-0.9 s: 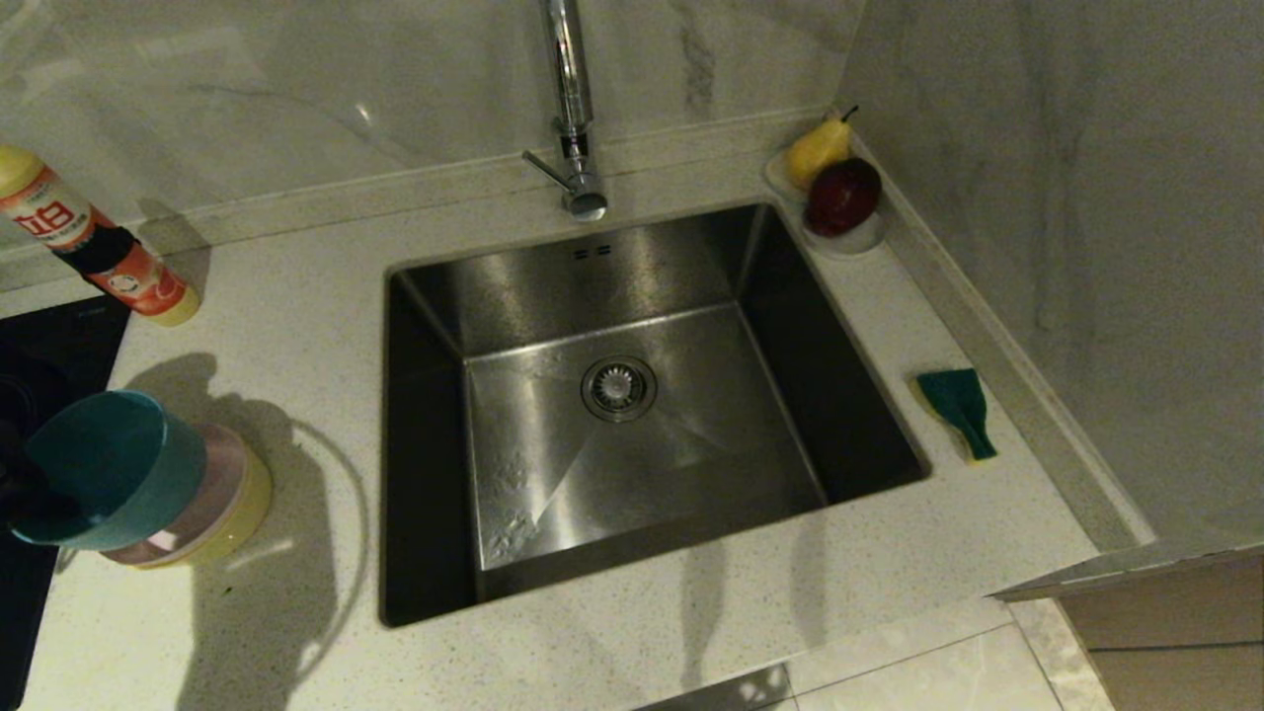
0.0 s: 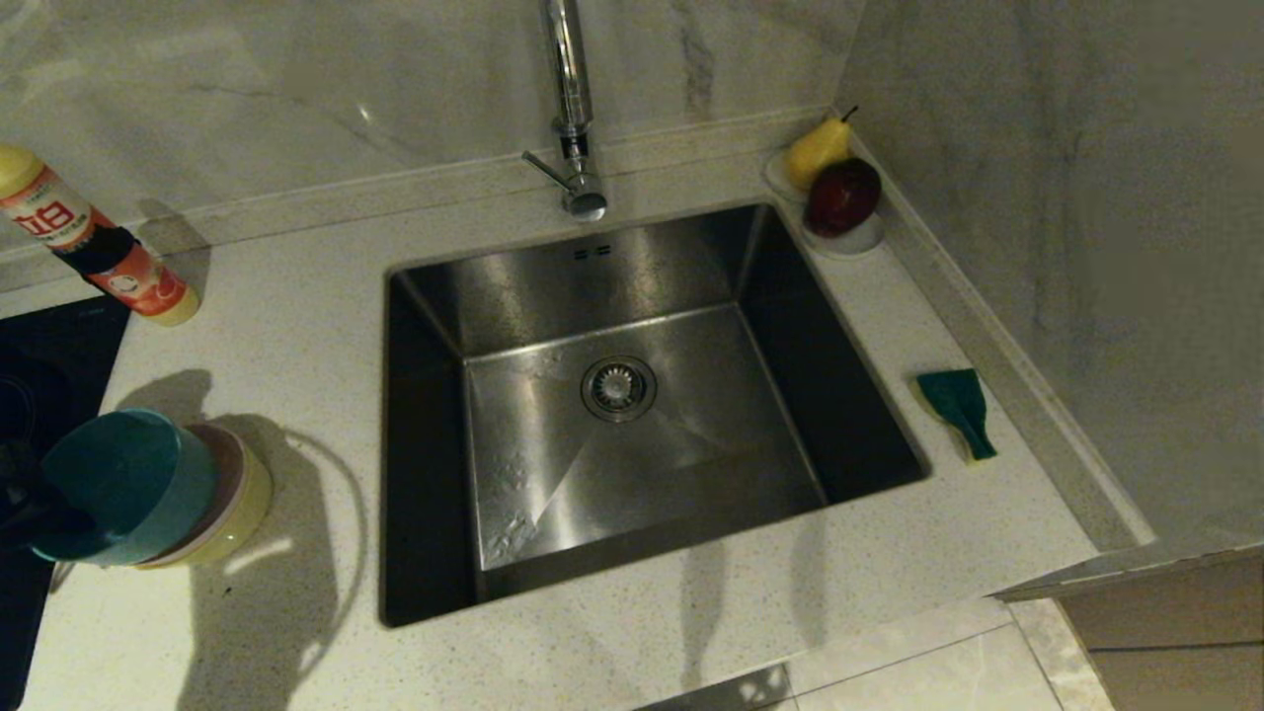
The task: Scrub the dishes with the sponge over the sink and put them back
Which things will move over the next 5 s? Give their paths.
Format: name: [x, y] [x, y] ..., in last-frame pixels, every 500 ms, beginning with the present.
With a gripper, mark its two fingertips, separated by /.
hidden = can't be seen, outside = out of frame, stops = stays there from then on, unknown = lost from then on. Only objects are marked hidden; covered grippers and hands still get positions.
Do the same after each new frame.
teal bowl: [119, 488] [120, 489] [117, 484] [140, 487] [160, 490] stops
robot's left gripper: [75, 512]/[78, 509] [76, 513]/[79, 511] [70, 507]/[73, 505] [47, 531]/[104, 492] outside/[63, 400] [83, 282]/[85, 282] [201, 236]/[203, 236] [35, 295]/[38, 295] outside outside outside

